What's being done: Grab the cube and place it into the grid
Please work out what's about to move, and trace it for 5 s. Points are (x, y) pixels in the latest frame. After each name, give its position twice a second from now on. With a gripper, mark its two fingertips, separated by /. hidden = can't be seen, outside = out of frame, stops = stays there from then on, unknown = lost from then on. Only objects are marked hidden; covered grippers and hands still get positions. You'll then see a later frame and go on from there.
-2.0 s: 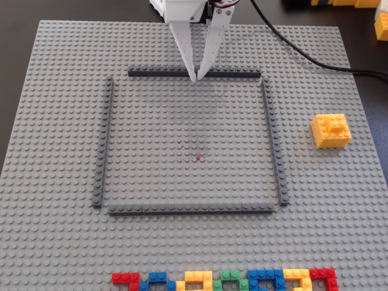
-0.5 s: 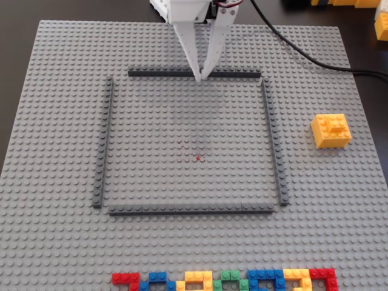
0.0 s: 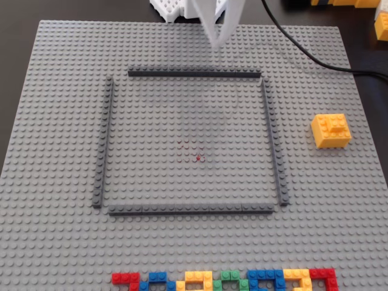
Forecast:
white robot gripper: (215, 48)/(219, 46) (258, 27)/(262, 25) (299, 19)/(303, 17) (305, 22)/(309, 20) (310, 24)/(314, 23) (330, 53)/(334, 52) (352, 90)/(358, 87) (342, 104)/(361, 103) (331, 118)/(363, 119) (328, 125)/(366, 127) (324, 125)/(359, 126)

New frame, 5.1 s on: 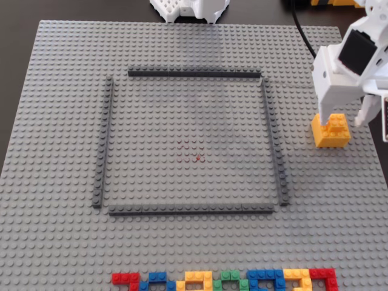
yellow lego cube: (331, 130) (329, 132) (323, 114) (301, 105) (281, 121) (270, 147) (259, 173) (262, 174) (264, 176) (264, 179) (264, 180)
white robot gripper: (323, 125)/(357, 126) (325, 126)/(345, 126) (317, 107)/(338, 106) (293, 96)/(318, 95) (272, 112)/(297, 112) (261, 139)/(285, 139) (250, 165)/(272, 165) (254, 168)/(276, 167) (255, 171)/(281, 170) (253, 174)/(286, 173) (255, 155)/(277, 154)

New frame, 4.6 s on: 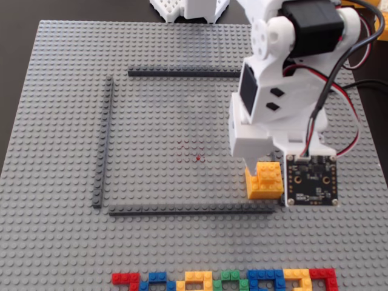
white robot gripper: (253, 175)/(287, 173) (255, 150)/(274, 149) (255, 118)/(261, 117) (246, 58)/(252, 56) (241, 21)/(246, 19) outside outside outside (192, 68)/(197, 66) (193, 82)/(198, 80) (193, 82)/(198, 80)

